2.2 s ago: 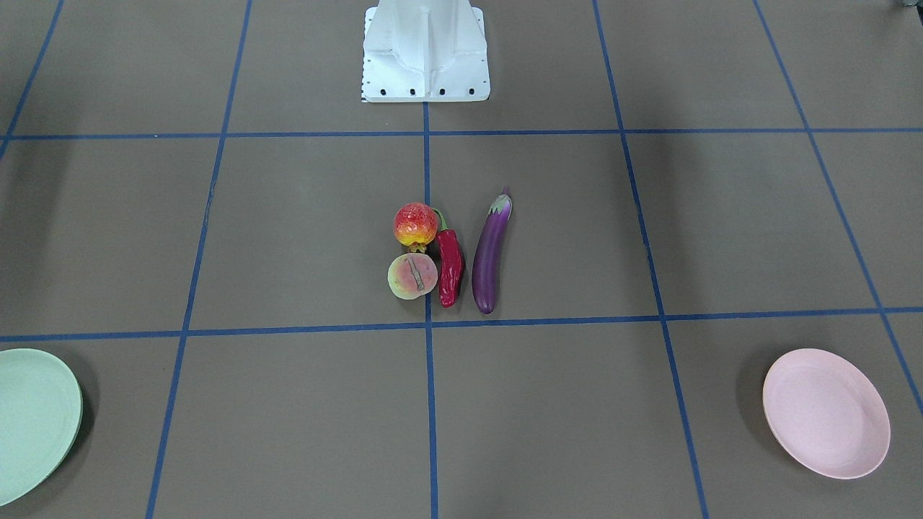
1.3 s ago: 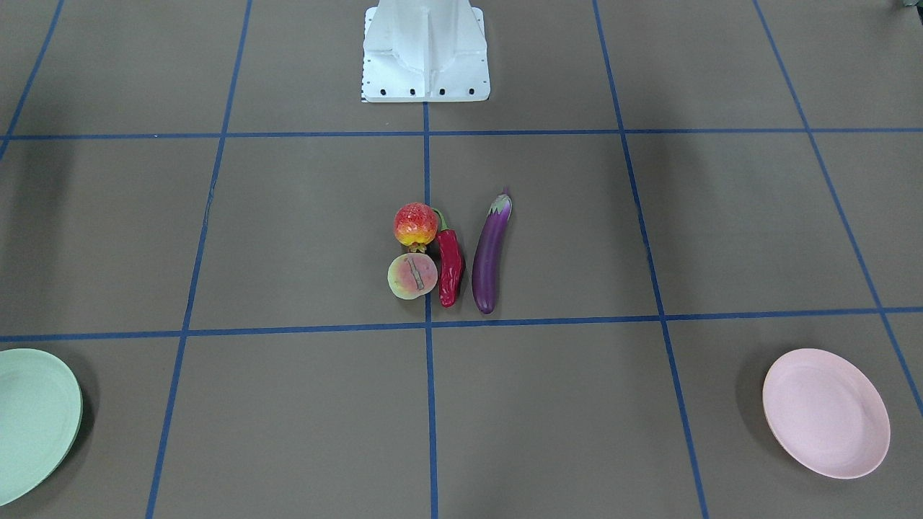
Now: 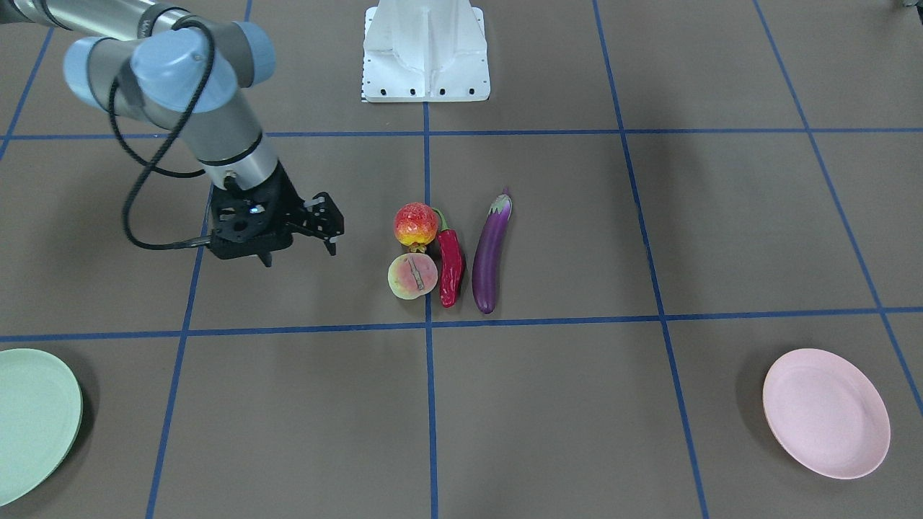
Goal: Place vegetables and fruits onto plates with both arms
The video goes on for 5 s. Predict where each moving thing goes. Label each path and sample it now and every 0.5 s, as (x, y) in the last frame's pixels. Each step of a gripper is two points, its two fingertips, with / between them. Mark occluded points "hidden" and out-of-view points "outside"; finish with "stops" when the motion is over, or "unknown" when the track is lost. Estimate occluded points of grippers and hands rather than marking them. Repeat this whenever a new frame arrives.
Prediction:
pink-yellow peach: (412, 275) (412, 275) (412, 275) (412, 275) (384, 295) (339, 325) (294, 356) (183, 371) (72, 386) (10, 395) (23, 395)
robot's right gripper: (328, 255)/(269, 266) (419, 267)/(363, 275) (437, 272)/(383, 280) (436, 271)/(384, 278) (435, 269)/(386, 276) (425, 282)/(380, 289) (320, 342)/(266, 356) (110, 377)/(47, 400) (21, 388)/outside (19, 385)/outside (41, 370)/outside

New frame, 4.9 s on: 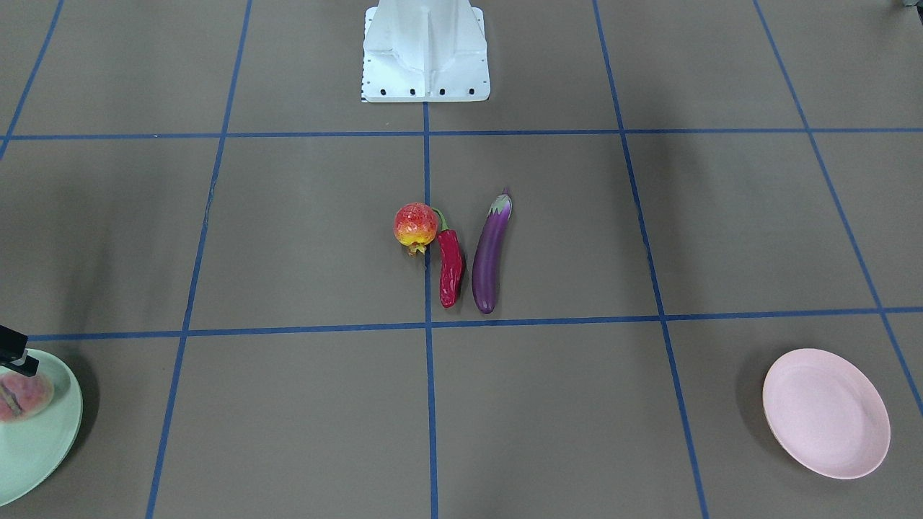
red-yellow pomegranate: (415, 226) (415, 226) (415, 226) (415, 226) (415, 226) (415, 226) (415, 226) (345, 278) (283, 323) hidden hidden
robot's right gripper: (31, 375)/outside (175, 332)/(111, 344) (356, 248)/(298, 252) (437, 222)/(384, 224) (439, 223)/(389, 226) (435, 224)/(386, 226) (435, 229)/(395, 232) (410, 257)/(366, 262) (278, 327)/(224, 342) (105, 390)/(43, 414) outside

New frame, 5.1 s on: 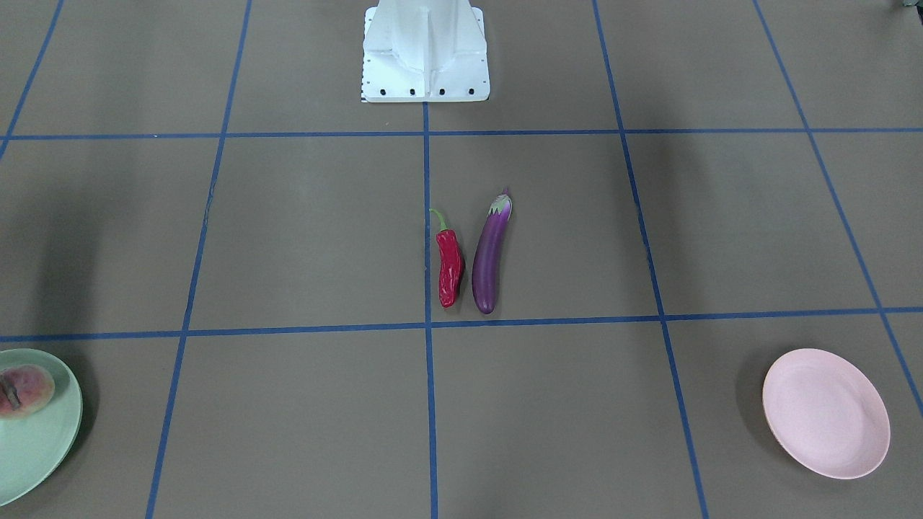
robot's left gripper: outside outside outside outside outside/(911, 205) (814, 261)/(759, 244) (631, 276)/(578, 265) (530, 276)/(480, 270) (514, 263)/(466, 257) (502, 251)/(463, 248) (499, 248)/(460, 244)

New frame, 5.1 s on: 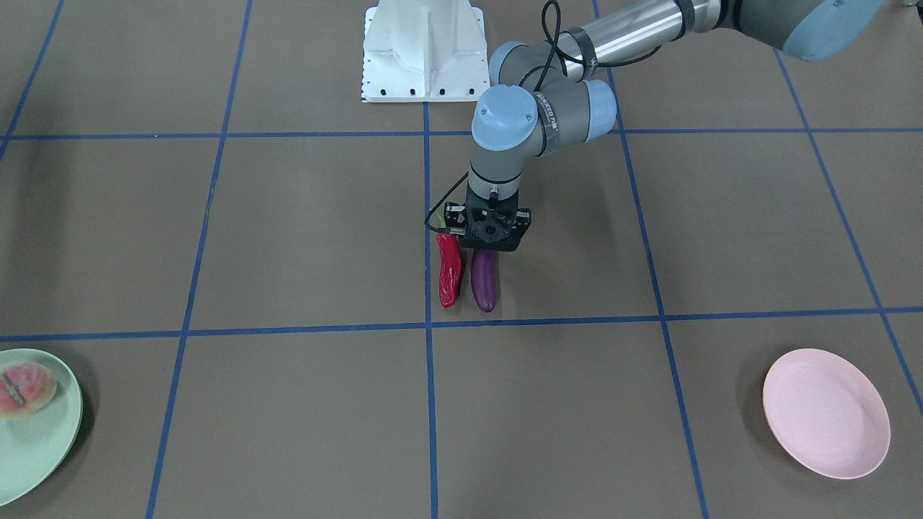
purple eggplant: (489, 254) (502, 268) (634, 325) (783, 388) (833, 408) (822, 401) (812, 394) stops
robot's left gripper: (498, 248)/(462, 245) (503, 264)/(483, 262) (611, 327)/(587, 323) (803, 396)/(777, 388) (853, 394)/(829, 387) (868, 398)/(806, 380) (771, 384)/(708, 376) (573, 335)/(517, 334) (481, 291)/(429, 294) (473, 272)/(425, 277) (464, 264)/(425, 268)

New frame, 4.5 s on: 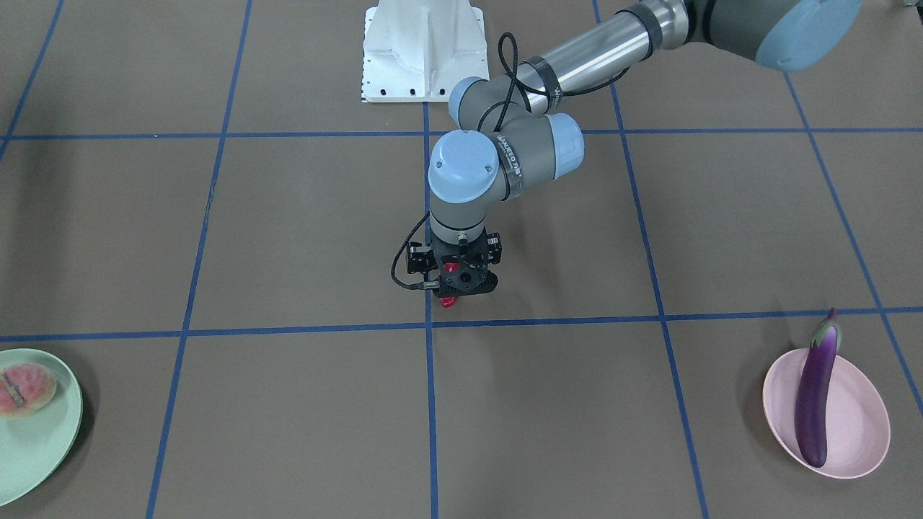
red chili pepper: (448, 262) (452, 265) (455, 267) (515, 299) (668, 381) (783, 413) (861, 395) (854, 404) stops
robot's left gripper: (473, 272)/(425, 277) (464, 264)/(425, 268) (456, 264)/(436, 266) (493, 281)/(473, 281) (654, 376)/(630, 373) (831, 426)/(804, 420) (878, 400)/(848, 392) (904, 397)/(837, 380) outside/(902, 328) outside outside

